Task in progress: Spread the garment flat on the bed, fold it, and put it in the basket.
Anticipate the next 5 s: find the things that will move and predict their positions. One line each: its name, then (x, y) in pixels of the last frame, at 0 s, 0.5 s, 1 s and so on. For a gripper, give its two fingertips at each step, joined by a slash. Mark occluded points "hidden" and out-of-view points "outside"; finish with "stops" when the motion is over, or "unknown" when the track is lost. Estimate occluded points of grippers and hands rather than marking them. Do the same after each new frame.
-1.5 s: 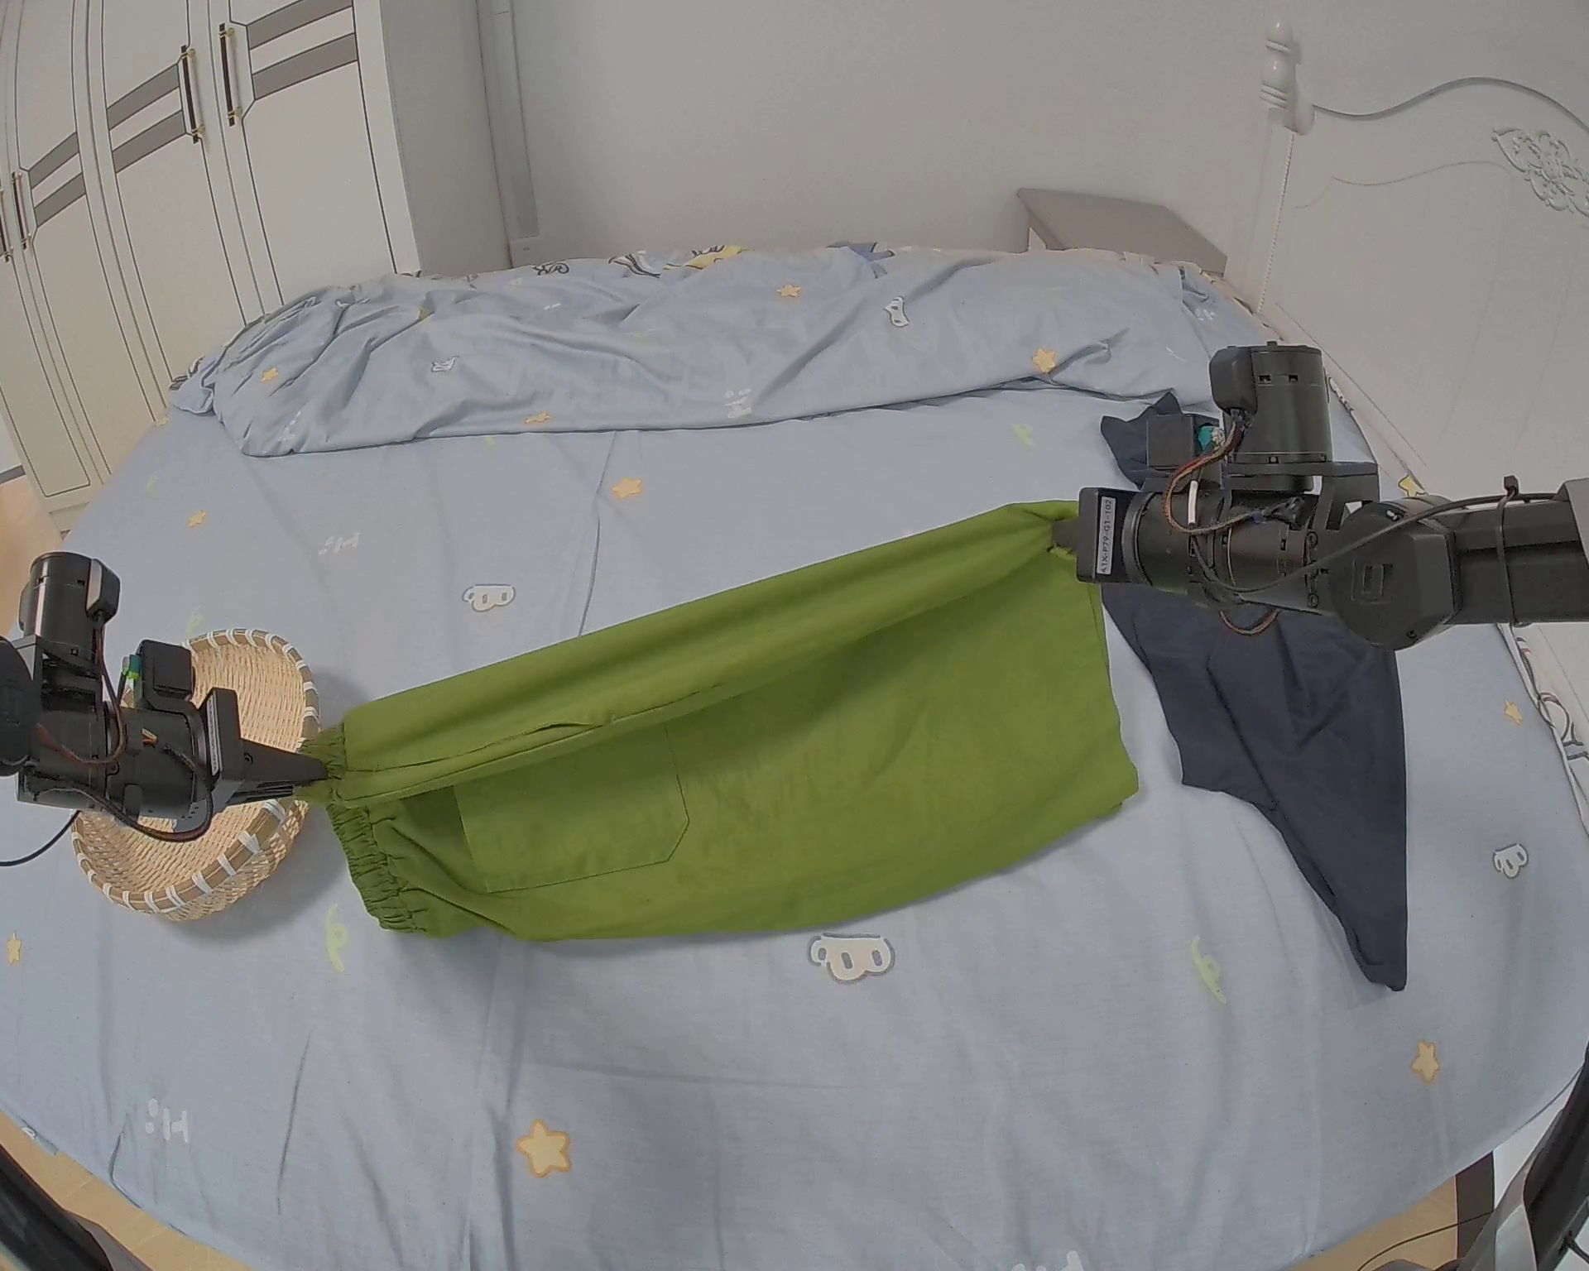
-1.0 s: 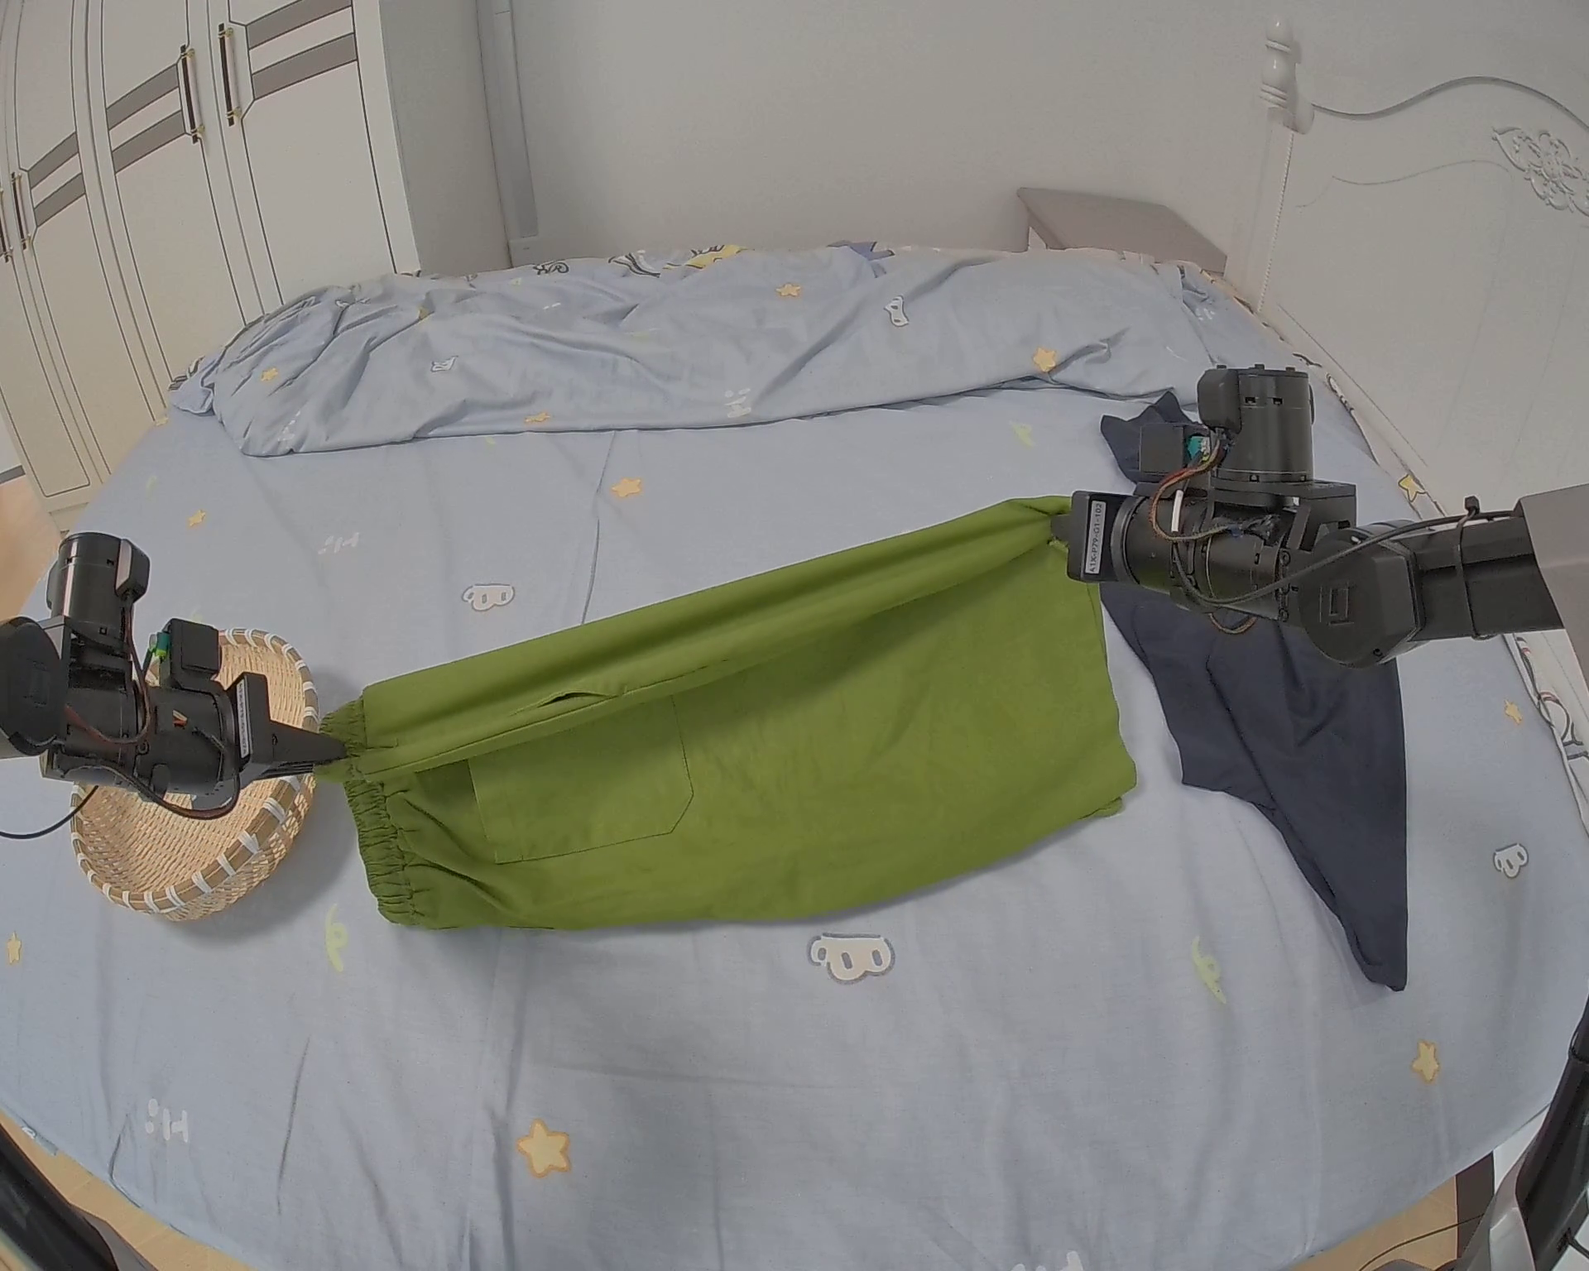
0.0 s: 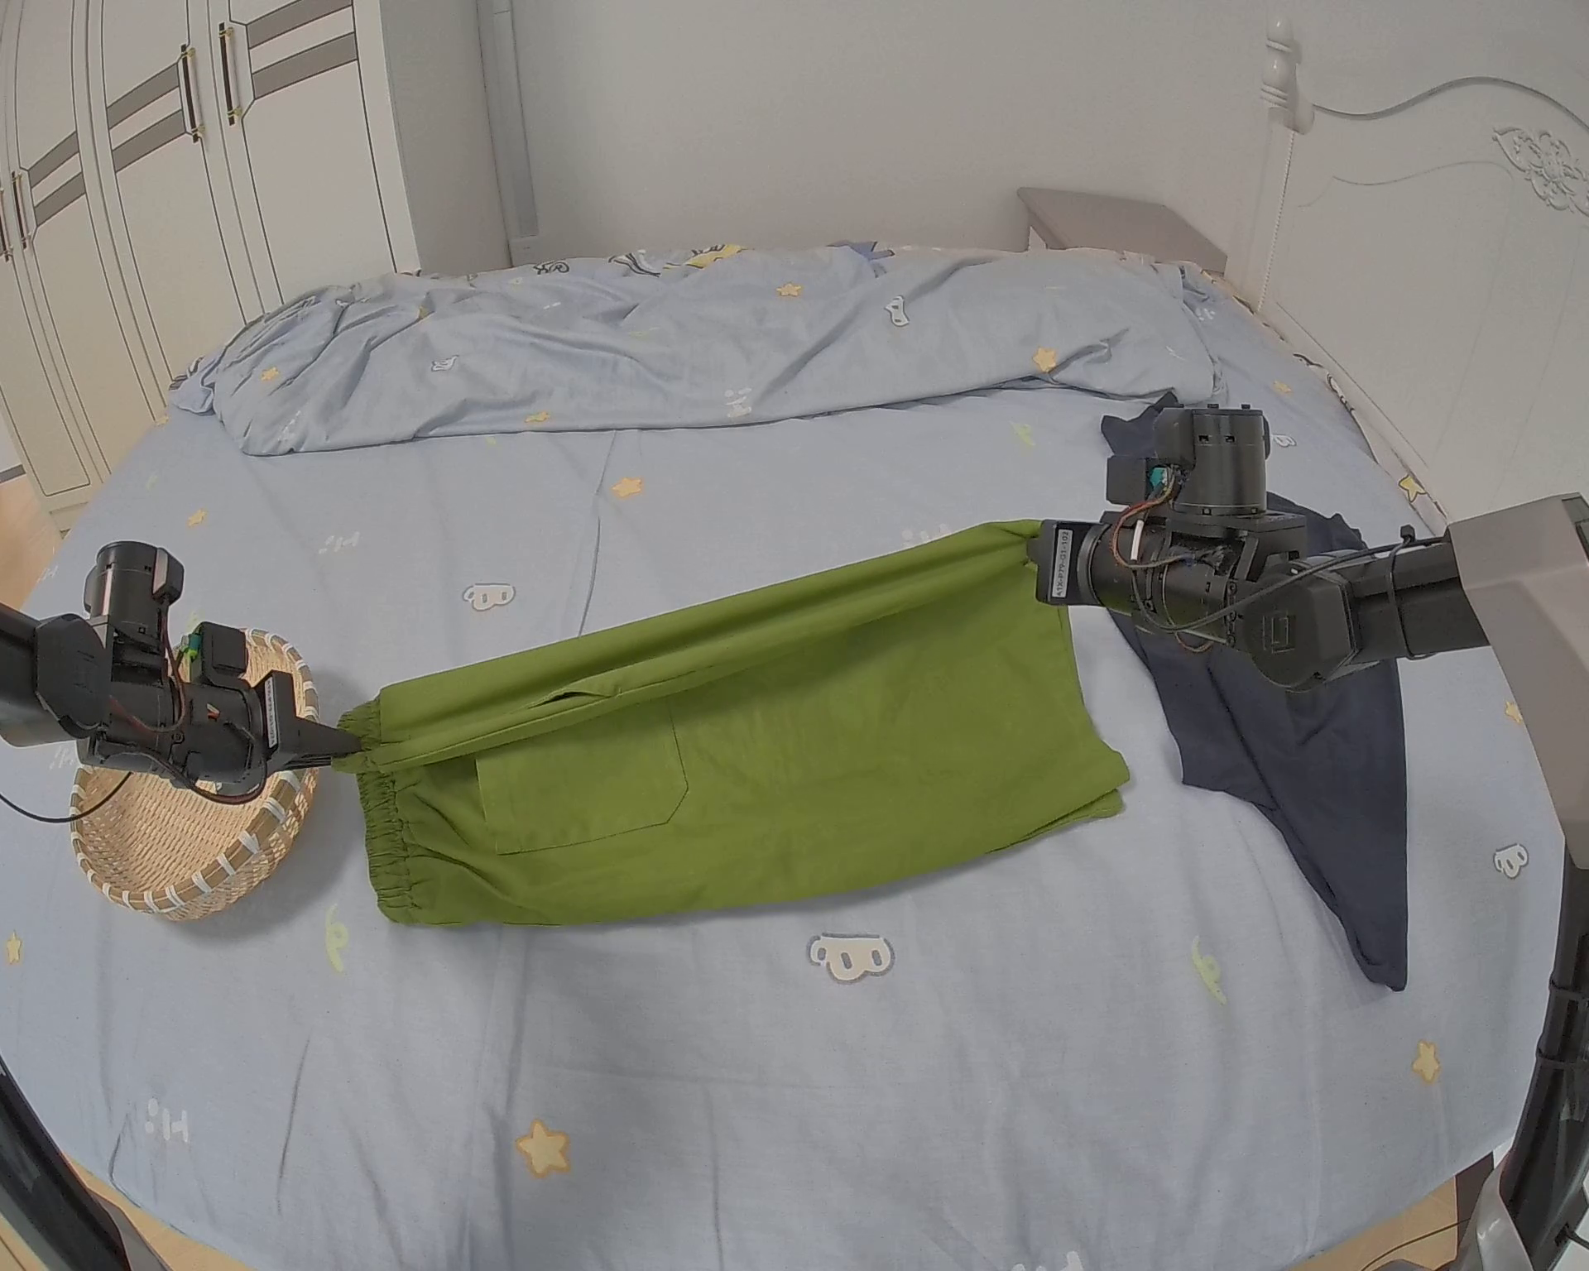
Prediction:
robot's left gripper: (343, 751)/(349, 747) (363, 739)/(369, 735) (362, 753)/(369, 750) (364, 755)/(384, 745) (378, 767)/(453, 733) (413, 751)/(490, 712) (409, 694)/(476, 631) (409, 693)/(471, 626) (400, 686)/(459, 612) (391, 731)/(441, 648) (374, 823)/(425, 771)
robot's right gripper: (1050, 543)/(1059, 544) (1063, 566)/(1072, 566) (1050, 580)/(1058, 580) (1046, 589)/(1062, 589) (997, 615)/(1097, 616) (1011, 654)/(1117, 659) (1043, 620)/(1151, 635) (1045, 615)/(1153, 631) (1043, 621)/(1151, 636) stops

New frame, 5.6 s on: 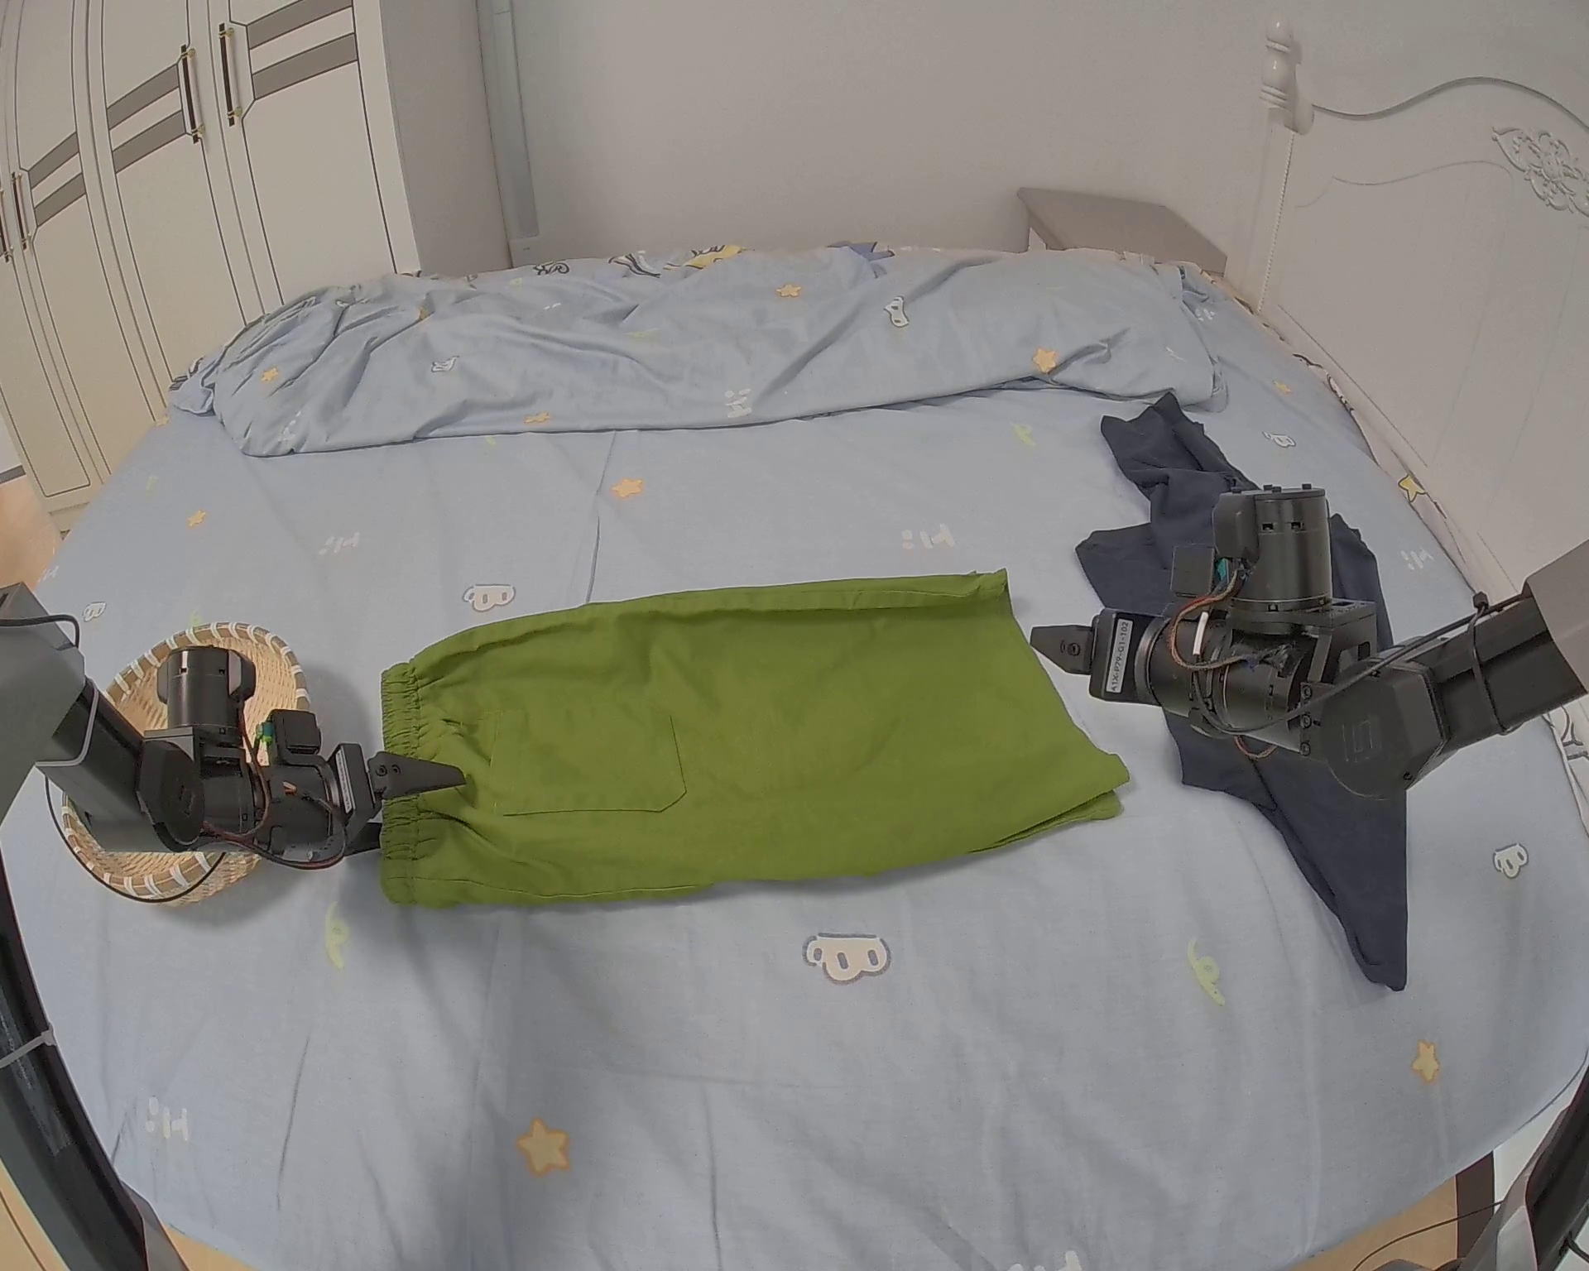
green shorts: (732, 737) (732, 735) (722, 733) (710, 730) (706, 732) (705, 732) (702, 732) (703, 731) (717, 788) (728, 862) (734, 920)
robot's left gripper: (410, 824)/(461, 778) (430, 802)/(451, 783) (416, 769)/(423, 760) (398, 745)/(405, 735) (396, 742)/(404, 732) (395, 740)/(402, 731) (395, 738)/(402, 729) (394, 738)/(401, 728) (393, 792)/(401, 784) (367, 897)/(376, 893) (354, 958)/(362, 954)
robot's right gripper: (1039, 635)/(1148, 648) (1041, 635)/(1150, 648) (1044, 645)/(1136, 681) (1081, 666)/(1144, 726) (1038, 715)/(1097, 778) (1011, 739)/(1072, 801) (1008, 754)/(1060, 808) (1049, 772)/(1054, 777) (1095, 822)/(1102, 827) (1123, 1003)/(1131, 1005) (1125, 1101)/(1134, 1101)

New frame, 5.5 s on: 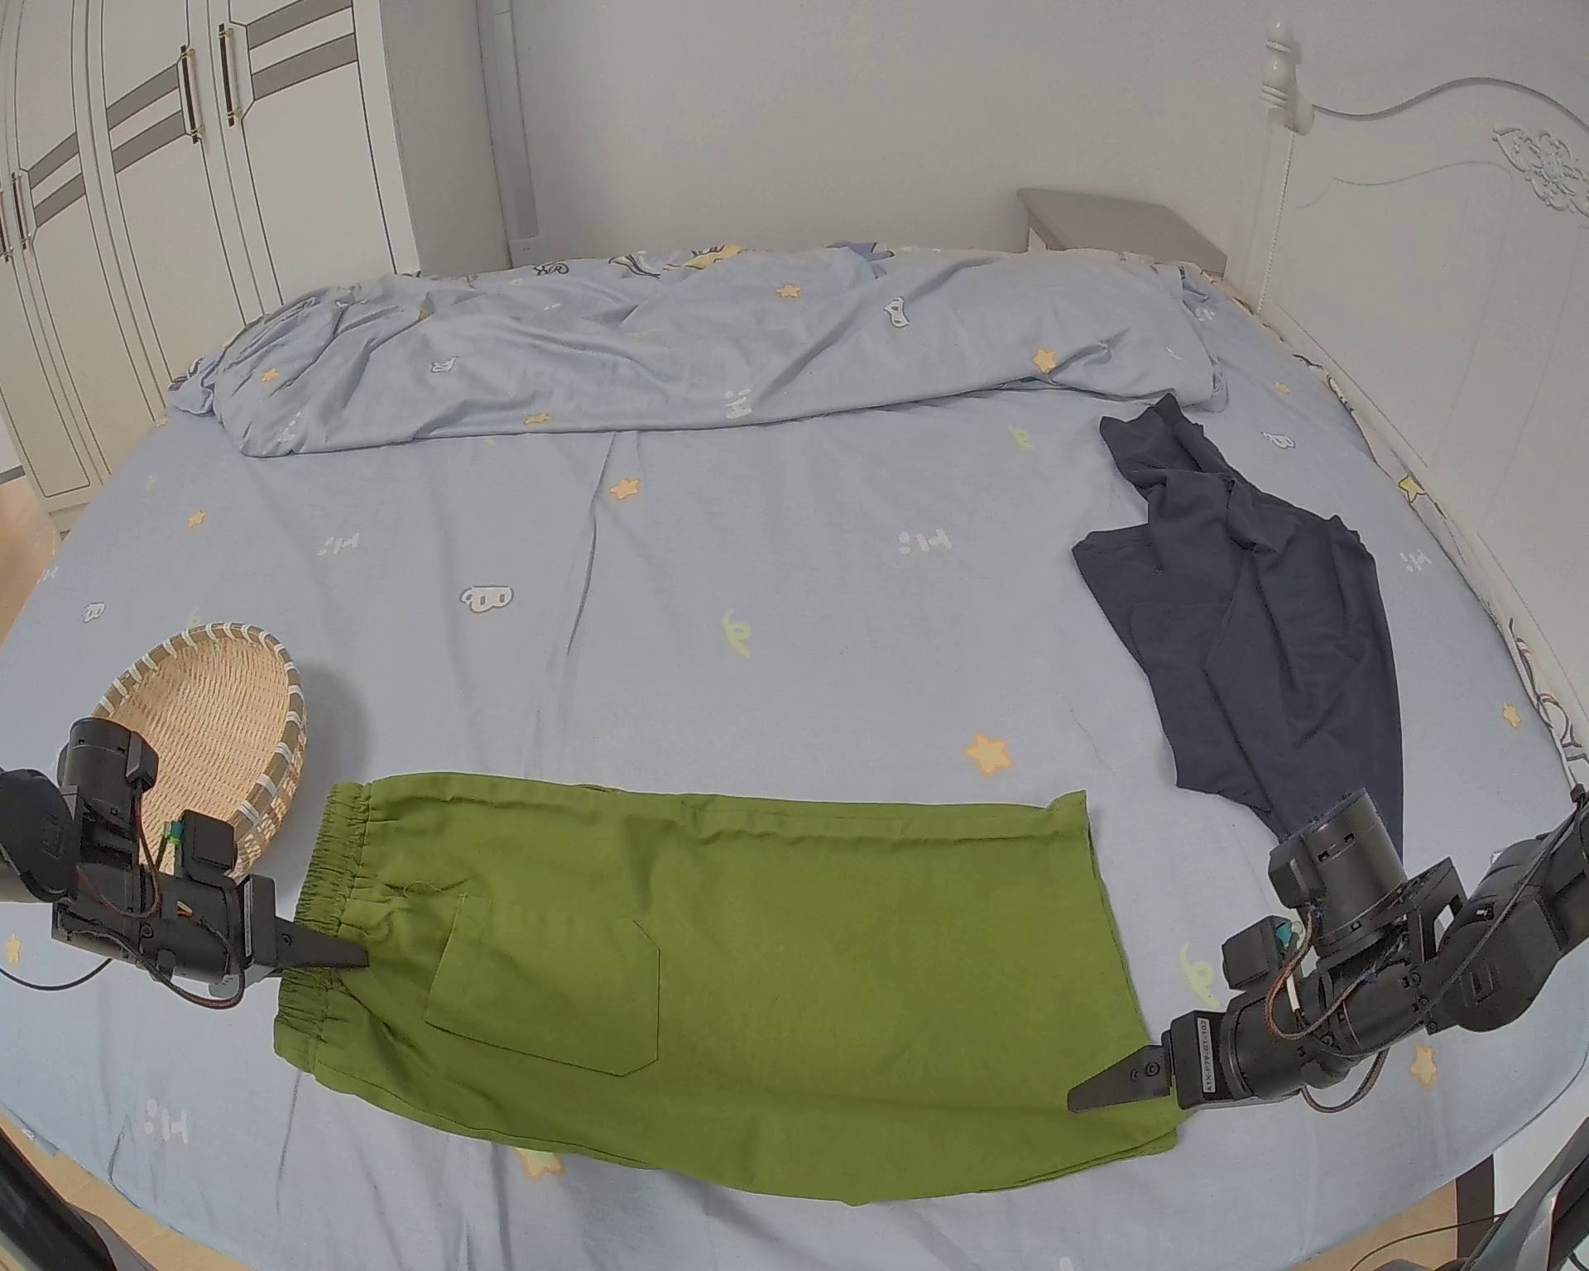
green shorts: (740, 978) (667, 978) (617, 988) (642, 981) (720, 981) (782, 995) (803, 1008) stops
robot's left gripper: (354, 960)/(363, 955) (292, 923)/(302, 920) (223, 908)/(236, 906) (308, 882)/(328, 883) (550, 843)/(578, 843) (771, 883)/(802, 884) (839, 914)/(915, 917) (826, 888)/(1009, 855) (635, 902)/(758, 834) (534, 1008)/(611, 967) (601, 1031)/(682, 1010)
robot's right gripper: (1074, 1099)/(1174, 1098) (1119, 944)/(1216, 954) (1150, 894)/(1245, 910) (1154, 892)/(1248, 909) (1155, 893)/(1249, 910) (1156, 899)/(1254, 914) (1155, 906)/(1253, 920) (1154, 908)/(1252, 921) (1148, 908)/(1247, 921) (1135, 920)/(1235, 929) (1133, 925)/(1233, 934)

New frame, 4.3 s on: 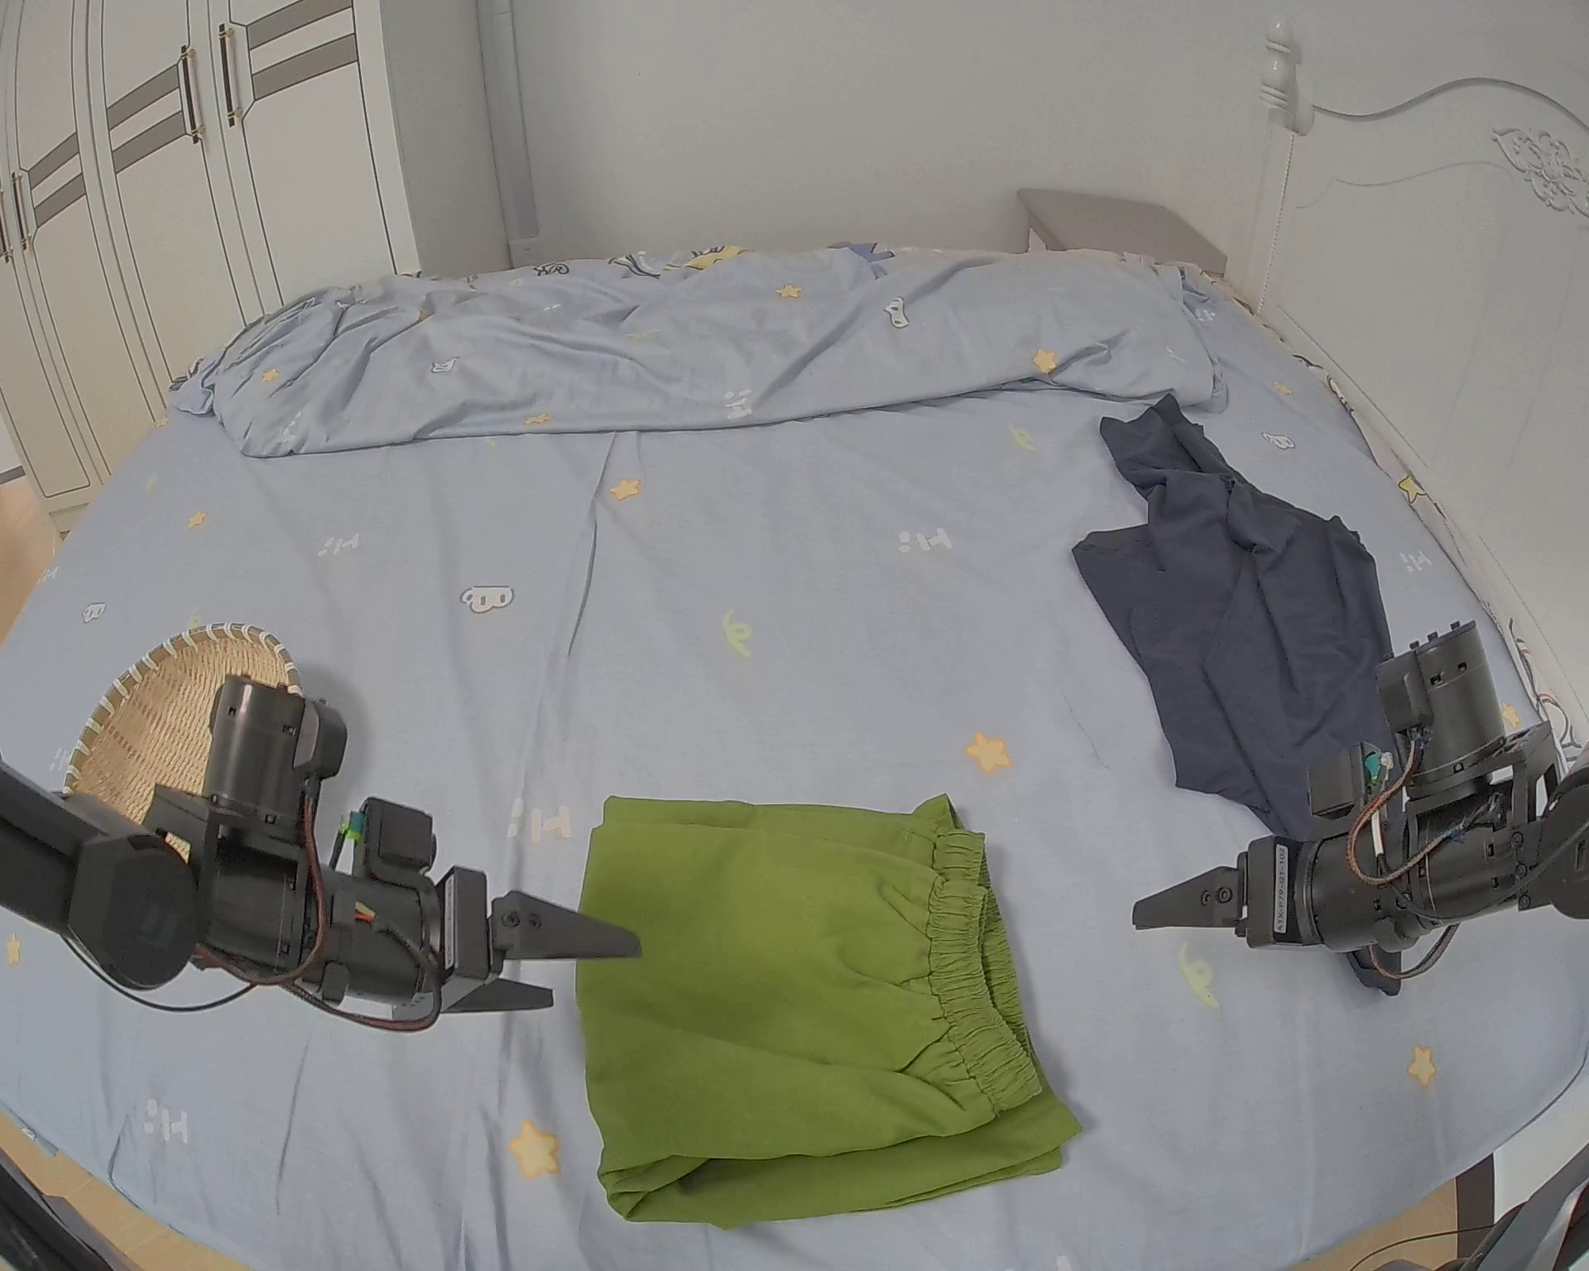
green shorts: (807, 1013) (807, 1013) (807, 1013) (824, 1015) (679, 960) (533, 905) (499, 894) (506, 904) (525, 923) (516, 846) (443, 687)
robot's left gripper: (552, 988)/(634, 945) (557, 1018)/(635, 989) (659, 1019)/(749, 1000) (716, 1013)/(754, 1001) (621, 939)/(631, 933) (486, 846)/(497, 839) (463, 814)/(474, 808) (486, 839)/(497, 833) (502, 879)/(514, 877) (530, 853)/(541, 860) (384, 597)/(394, 599)
robot's right gripper: (1140, 914)/(1239, 925) (1133, 922)/(1233, 930) stops

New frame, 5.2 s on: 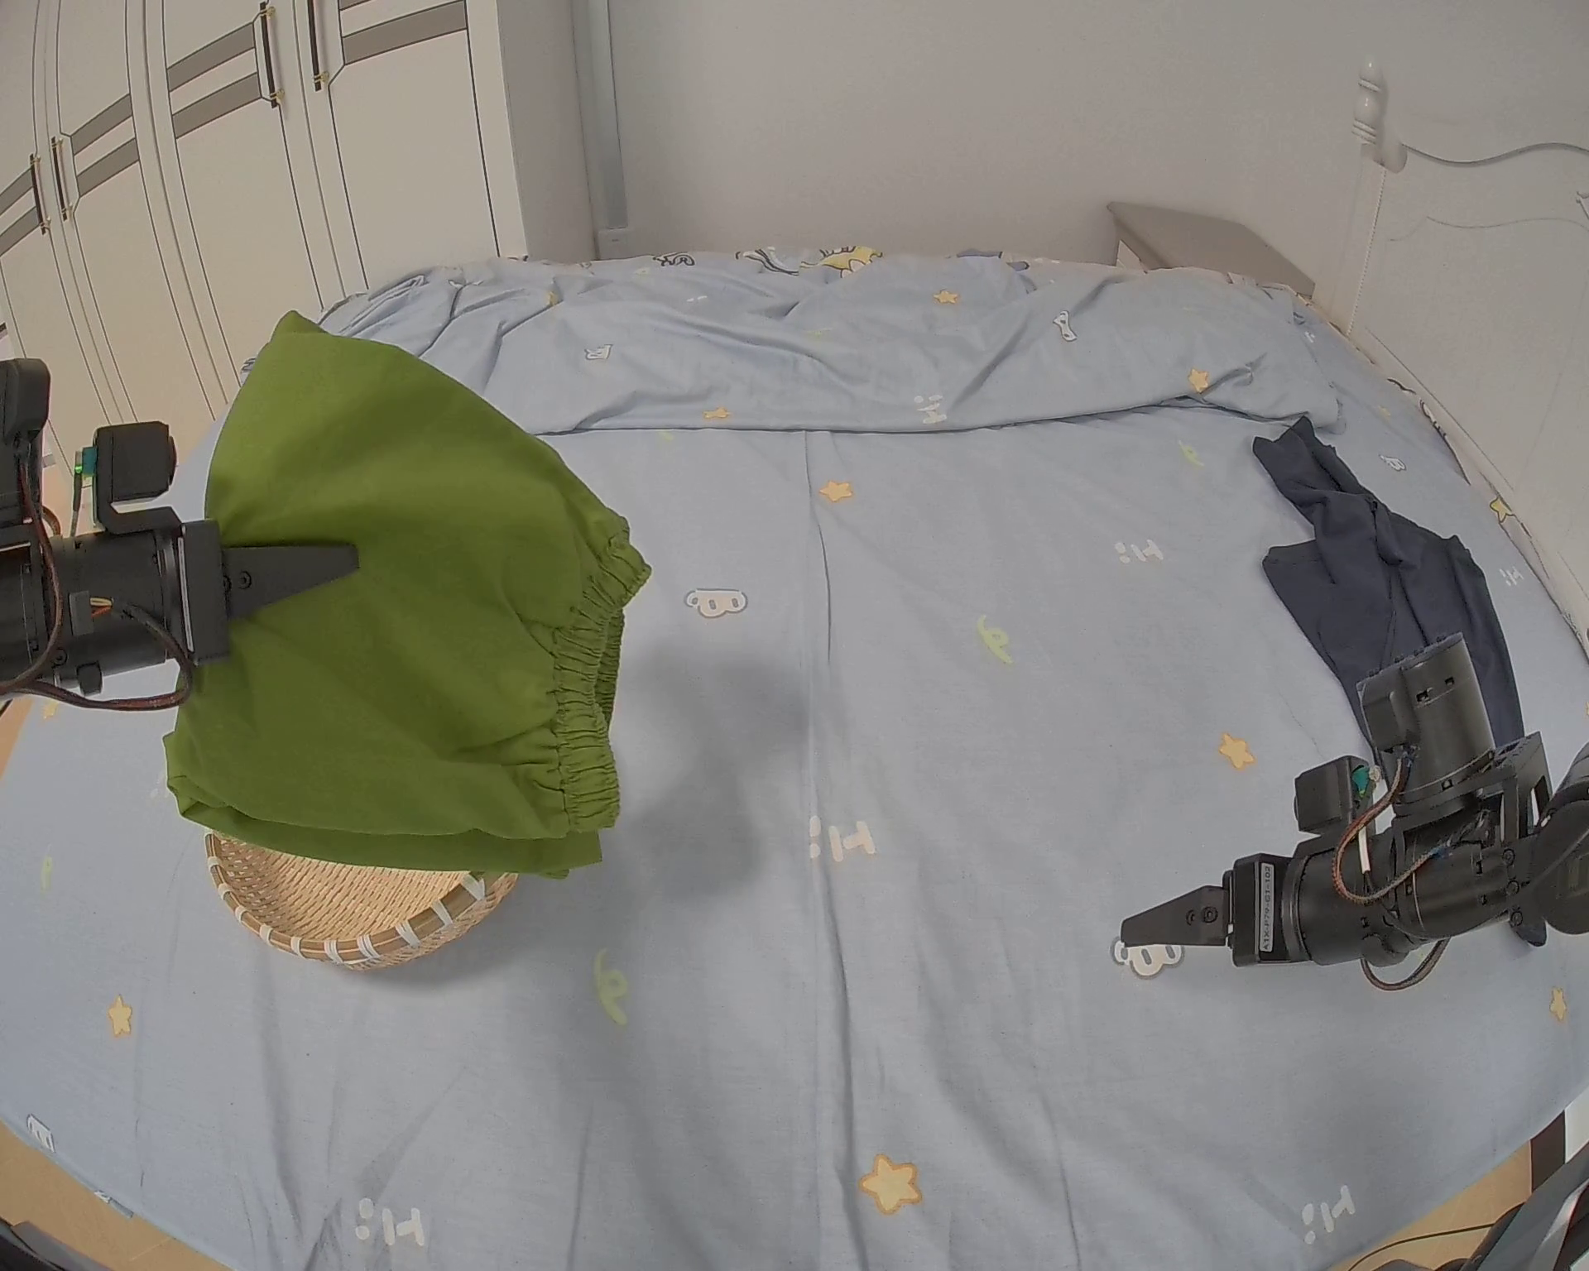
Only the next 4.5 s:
green shorts: (402, 618) (392, 730) (372, 759) (380, 765) stops
robot's left gripper: (341, 552)/(350, 552) (317, 648)/(326, 647) (320, 760)/(329, 758) (269, 737)/(350, 717) (190, 647)/(281, 629) (60, 794)/(148, 829) (124, 1098)/(239, 1210) (56, 1075)/(166, 1125) (84, 1080)/(199, 1141) (85, 1081)/(200, 1142)
robot's right gripper: (1128, 931)/(1232, 937) (1127, 934)/(1231, 938) (1126, 936)/(1230, 941) (1126, 936)/(1230, 940) (1203, 911)/(1312, 877) (1397, 956)/(1487, 874) (1497, 1101)/(1581, 1006) (1498, 1087)/(1587, 1022) (1462, 1074)/(1558, 999) (1485, 1049)/(1568, 1007)

